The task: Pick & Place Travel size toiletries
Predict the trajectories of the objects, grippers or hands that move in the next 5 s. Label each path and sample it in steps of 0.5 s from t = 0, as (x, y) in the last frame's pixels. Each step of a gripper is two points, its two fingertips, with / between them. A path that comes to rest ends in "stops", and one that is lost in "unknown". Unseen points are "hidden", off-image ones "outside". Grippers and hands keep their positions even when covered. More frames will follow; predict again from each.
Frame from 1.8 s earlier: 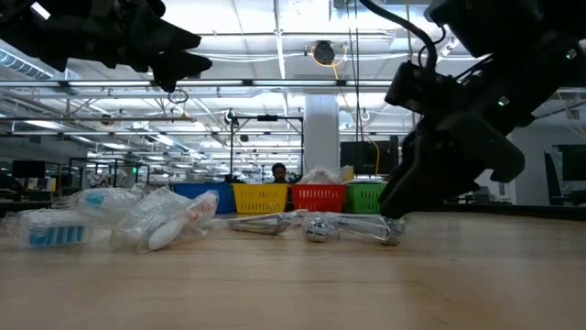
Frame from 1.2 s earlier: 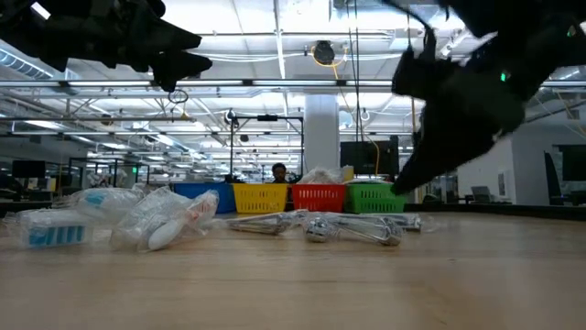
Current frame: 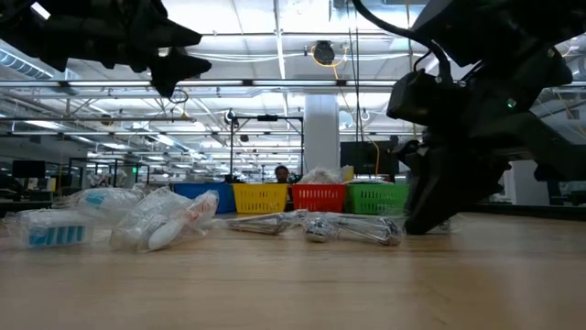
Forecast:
plastic-wrapped silver nail clipper: (420, 225) (377, 144) (342, 80) (344, 77) stops
robot's left gripper: (214, 65)/(204, 40) (225, 107)/(229, 87) (257, 99)/(259, 85) (331, 69)/(339, 54) (340, 72)/(346, 56) (340, 72)/(346, 55) (345, 67)/(351, 49) (344, 65)/(352, 48) (345, 64)/(351, 51) (348, 58)/(348, 57) (345, 64)/(350, 51)
robot's right gripper: (424, 227)/(421, 226) (354, 126)/(352, 127) (341, 81)/(341, 82) (340, 79)/(340, 80) stops

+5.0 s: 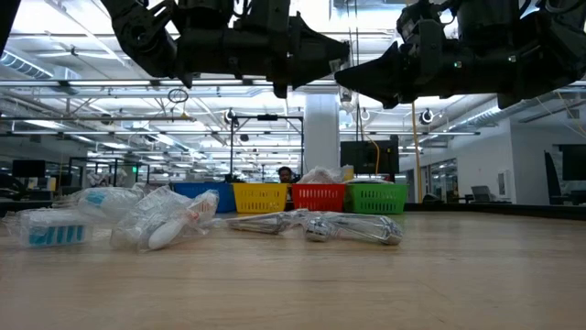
plastic-wrapped silver nail clipper: (344, 73) (345, 72) (345, 71) (345, 71) (344, 71) (344, 72) (344, 72) (299, 80) (272, 118) (272, 152) (268, 174)
robot's left gripper: (345, 64)/(350, 51) (343, 66)/(350, 51) (373, 70)/(380, 57) (349, 69)/(352, 56) (350, 56)/(354, 42) (351, 53)/(352, 51) (352, 51)/(352, 51) (307, 63)/(307, 63) (278, 108)/(279, 108) (279, 146)/(279, 146) (273, 175)/(274, 175)
robot's right gripper: (340, 75)/(340, 77) (340, 75)/(340, 77) (341, 77)/(341, 78) (340, 73)/(340, 74) (340, 73)/(340, 74) (340, 73)/(340, 75) (341, 77)/(340, 88) (388, 94)/(389, 108) (419, 100)/(416, 114) (420, 106)/(417, 118) (420, 107)/(417, 119)

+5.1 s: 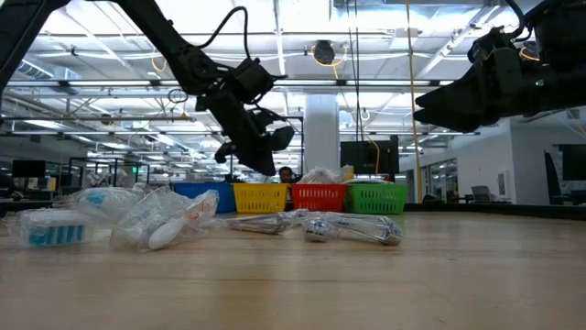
plastic-wrapped silver nail clipper: (366, 229) (366, 229) (366, 229) (365, 231) (363, 233) (380, 228) (424, 225) (424, 225) (425, 224) (374, 140) (358, 97)
robot's left gripper: (273, 175)/(275, 175) (261, 178)/(277, 176) (282, 107)/(300, 94) (265, 60)/(280, 45) (265, 63)/(280, 46) (265, 66)/(279, 50) (265, 66)/(279, 50) (265, 68)/(279, 51) (263, 80)/(278, 62) (263, 80)/(278, 60) (290, 78)/(303, 51)
robot's right gripper: (420, 107)/(417, 119) (420, 108)/(418, 120) (422, 116)/(419, 126) (417, 79)/(399, 101) (364, 192)/(353, 190) (394, 235)/(385, 222) (445, 212)/(432, 201) (460, 239)/(446, 233) (440, 222)/(437, 221) (376, 135)/(377, 134) (362, 99)/(364, 98)

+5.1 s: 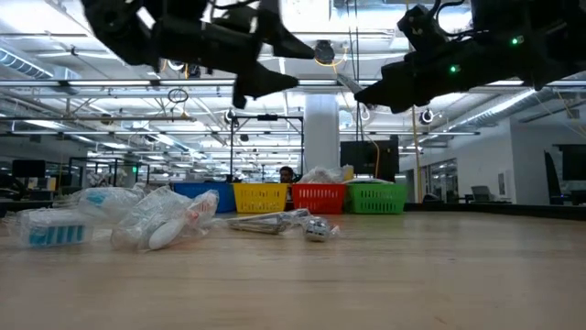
plastic-wrapped silver nail clipper: (357, 91) (356, 86) (355, 87) (352, 88) (313, 83) (253, 105) (244, 125) (246, 138) (264, 167) (262, 176) (262, 178)
robot's left gripper: (302, 81)/(316, 56) (350, 92)/(370, 70) (350, 92)/(364, 75) (358, 83)/(358, 82) (321, 68)/(322, 67) (259, 100)/(260, 99) (249, 118)/(249, 117) (250, 135)/(251, 135) (268, 171)/(269, 170) (265, 172)/(268, 172) (261, 174)/(276, 170)
robot's right gripper: (362, 96)/(364, 95) (361, 89)/(364, 89) (361, 90)/(364, 89) (360, 96)/(365, 94) (372, 91)/(378, 93) (439, 68)/(422, 84) (467, 65)/(445, 86) (463, 66)/(443, 85) (460, 69)/(441, 88) stops

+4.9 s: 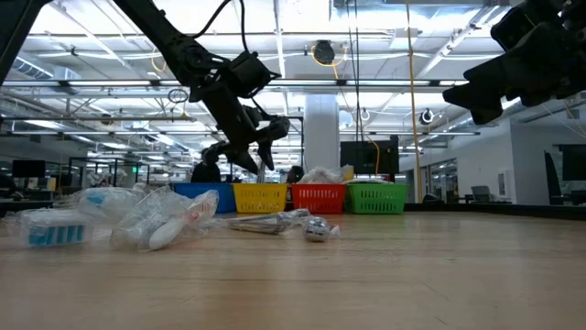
robot's left gripper: (262, 174)/(274, 170) (264, 154)/(282, 146) (262, 115)/(278, 103) (252, 90)/(267, 78) (238, 65)/(253, 58) (252, 85)/(251, 69) (187, 76)/(175, 52) (187, 101)/(185, 75) (240, 108)/(247, 86) (280, 170)/(302, 158) (277, 206)/(302, 203)
robot's right gripper: (460, 71)/(442, 89) (460, 72)/(442, 90) (461, 76)/(443, 93) (463, 88)/(445, 104) (441, 110)/(425, 123) (401, 132)/(391, 142) (355, 161)/(340, 167) (371, 126)/(353, 139) (429, 81)/(416, 94) (433, 65)/(418, 76) (435, 68)/(420, 79)

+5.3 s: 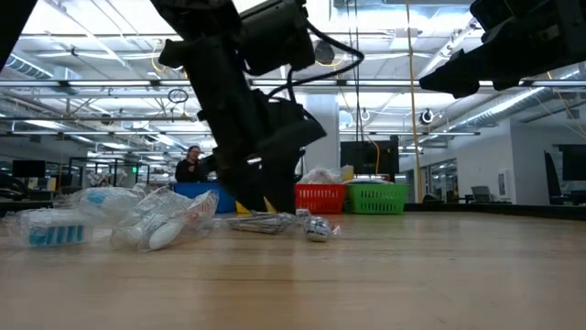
plastic-wrapped silver nail clipper: (281, 218) (279, 218) (282, 216) (267, 154) (251, 72) (225, 82) (223, 91) (233, 108) (243, 128) (250, 147) (256, 166)
robot's left gripper: (270, 218)/(295, 219) (261, 229)/(279, 232) (276, 229)/(279, 229) (287, 141)/(289, 140) (259, 73)/(260, 71) (231, 75)/(231, 74) (230, 92)/(231, 90) (223, 107)/(225, 106) (245, 131)/(248, 130) (262, 156)/(265, 156) (261, 175)/(266, 175)
robot's right gripper: (435, 68)/(420, 79) (435, 69)/(420, 80) (435, 69)/(420, 80) (438, 71)/(423, 82) (467, 65)/(446, 80) (505, 66)/(473, 85) (498, 79)/(471, 95) (460, 93)/(451, 101) (449, 74)/(445, 82) stops

